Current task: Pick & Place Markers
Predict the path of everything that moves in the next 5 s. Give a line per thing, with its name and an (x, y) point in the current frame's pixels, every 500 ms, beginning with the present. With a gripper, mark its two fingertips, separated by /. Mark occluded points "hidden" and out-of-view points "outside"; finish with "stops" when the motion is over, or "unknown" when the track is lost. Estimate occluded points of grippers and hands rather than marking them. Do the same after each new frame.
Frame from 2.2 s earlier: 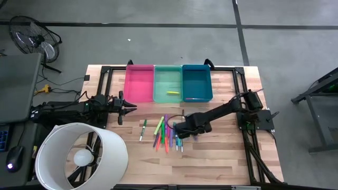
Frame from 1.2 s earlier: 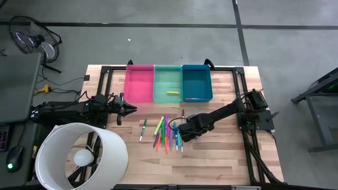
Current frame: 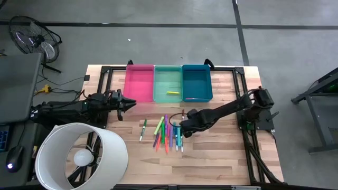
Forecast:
robot's left gripper: (136, 101)/(136, 103) (138, 94)/(138, 100) (156, 88)/(157, 95) (168, 85)/(169, 91) (177, 83)/(179, 89) (178, 86)/(178, 88) (178, 87)/(178, 89) (172, 74)/(173, 76) (152, 73)/(153, 74) (144, 83)/(145, 85) (142, 86)/(142, 88)
robot's right gripper: (194, 126)/(196, 125) (186, 108)/(187, 107) (177, 99)/(177, 97) (175, 95)/(175, 93) (174, 95)/(174, 93) (174, 95)/(174, 93) (175, 96)/(175, 92) (190, 88)/(194, 80) (194, 91)/(198, 82) stops

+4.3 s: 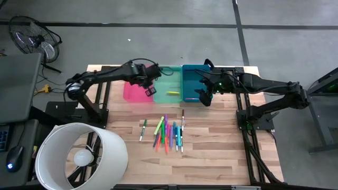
lavender marker: hidden hidden (140, 88) hidden (141, 90) hidden hidden hidden (141, 97) stops
robot's left gripper: (147, 79)/(148, 80) (142, 87)/(142, 88) (142, 88)/(142, 89) (142, 84)/(141, 90) (141, 87)/(143, 92) (142, 83)/(146, 87) (143, 93)/(148, 97) (144, 109)/(150, 112) (140, 121)/(147, 123) (140, 126)/(146, 128) (141, 129)/(148, 131)
robot's right gripper: (194, 91)/(198, 82) (194, 91)/(198, 83) (194, 91)/(198, 83) (195, 92)/(199, 84) (195, 92)/(200, 84) (200, 93)/(205, 86) (209, 94)/(215, 86) (218, 92)/(224, 84) (221, 98)/(226, 92) (218, 98)/(223, 92) (218, 98)/(223, 92)

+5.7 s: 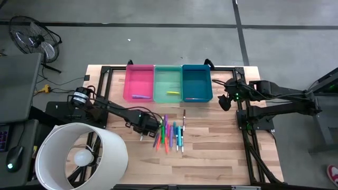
green and white marker: (143, 130) (143, 135) (143, 138) hidden hidden hidden (156, 126) stops
robot's left gripper: (140, 135)/(143, 136) (140, 141)/(141, 141) (142, 139)/(142, 139) (150, 128)/(150, 128) (152, 125)/(152, 125) (153, 129)/(153, 130) (153, 125)/(157, 127) (153, 127)/(157, 129) (149, 126)/(153, 129) (148, 129)/(152, 132) (150, 131)/(151, 132)
robot's right gripper: (218, 98)/(223, 91) (217, 98)/(223, 92) (217, 98)/(223, 92) (214, 99)/(219, 93) (203, 105)/(206, 97) stops

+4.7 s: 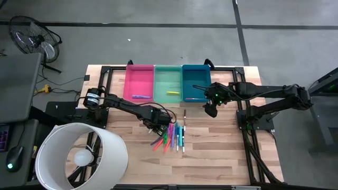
green and white marker: (156, 126) (156, 126) (155, 126) hidden hidden hidden hidden hidden hidden (200, 92) hidden
robot's left gripper: (148, 129)/(151, 132) (150, 132)/(150, 132) (152, 128)/(153, 128) (161, 118)/(162, 119) (176, 103)/(177, 104) (185, 98)/(186, 99) (189, 99)/(189, 99) (190, 98)/(191, 99) (184, 97)/(186, 101) (174, 95)/(176, 99) (169, 90)/(171, 94)
robot's right gripper: (202, 107)/(205, 99) (202, 107)/(205, 99) (201, 111)/(204, 103) (194, 118)/(196, 111) (190, 114)/(191, 107) (192, 101)/(192, 94) (192, 100)/(192, 93) (192, 98)/(192, 97) (192, 96)/(192, 95) (197, 89)/(198, 89) (199, 83)/(200, 82)

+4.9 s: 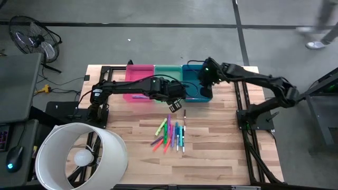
robot's left gripper: (170, 92)/(172, 95) (167, 90)/(169, 93) (162, 94)/(164, 97) (165, 95)/(166, 98) (165, 94)/(166, 98) (154, 94)/(155, 98) (152, 102)/(152, 106) (148, 105)/(148, 108) stops
robot's right gripper: (199, 84)/(199, 83) (199, 87)/(199, 86) (200, 91)/(200, 90) (200, 92)/(200, 89) (196, 89)/(197, 87) (192, 86)/(194, 85) (184, 104)/(190, 102) (183, 118)/(190, 116) (183, 121)/(189, 120) (181, 121)/(187, 120) (181, 124)/(188, 124)

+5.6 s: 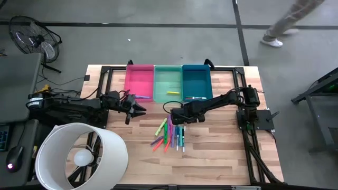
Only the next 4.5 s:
brown and white marker: (184, 120) (186, 120) (188, 120) (189, 119) (190, 118) (195, 108) (201, 94) hidden (197, 88) (196, 89)
robot's right gripper: (182, 124)/(188, 123) (187, 124)/(191, 123) (190, 126)/(193, 125) (190, 125)/(191, 125) (192, 123)/(192, 122) (196, 112)/(197, 111) (202, 90)/(202, 90) (201, 83)/(201, 83) (200, 89)/(200, 89) (198, 92)/(197, 90)

